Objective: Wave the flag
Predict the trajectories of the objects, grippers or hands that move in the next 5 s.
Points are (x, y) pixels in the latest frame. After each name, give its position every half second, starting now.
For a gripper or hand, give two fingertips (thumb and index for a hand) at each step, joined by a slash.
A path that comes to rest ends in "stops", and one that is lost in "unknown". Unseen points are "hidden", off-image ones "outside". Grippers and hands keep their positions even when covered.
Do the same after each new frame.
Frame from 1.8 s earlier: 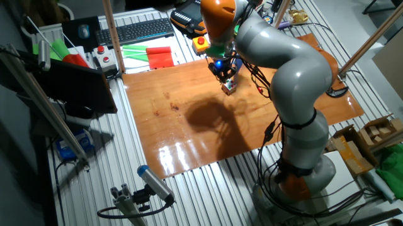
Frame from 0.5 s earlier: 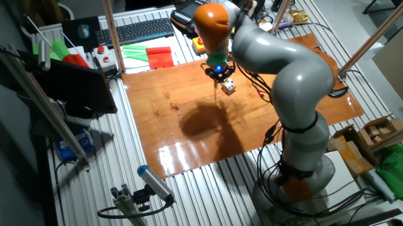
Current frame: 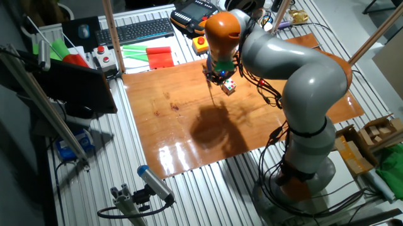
blue flag on white stick: (213, 65) (207, 67) (206, 71) (206, 76) (206, 78) stops
black robot gripper: (217, 83)/(219, 84) (216, 85)/(219, 85) (215, 87)/(217, 88) (213, 90)/(216, 91) (213, 89)/(218, 92) (214, 87)/(222, 90) (215, 85)/(225, 89) (217, 83)/(227, 88) stops

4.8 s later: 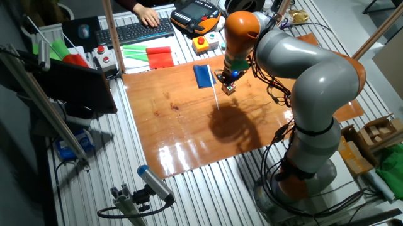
human hand: (157, 17)/(159, 23) (157, 17)/(159, 23) (157, 17)/(160, 22) (157, 16)/(160, 22) (149, 22)/(147, 29) (156, 21)/(155, 27) (161, 16)/(162, 22) (151, 17)/(150, 23) (148, 18)/(146, 23) (154, 17)/(155, 23) (157, 16)/(160, 23)

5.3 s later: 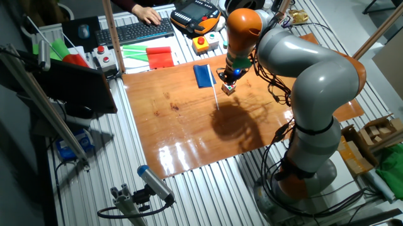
human hand: (157, 16)/(160, 23) (157, 16)/(160, 23) (157, 16)/(160, 23) (157, 16)/(160, 23) (157, 16)/(160, 23) (158, 16)/(160, 21) (151, 15)/(152, 21) (92, 31)/(86, 33) stops

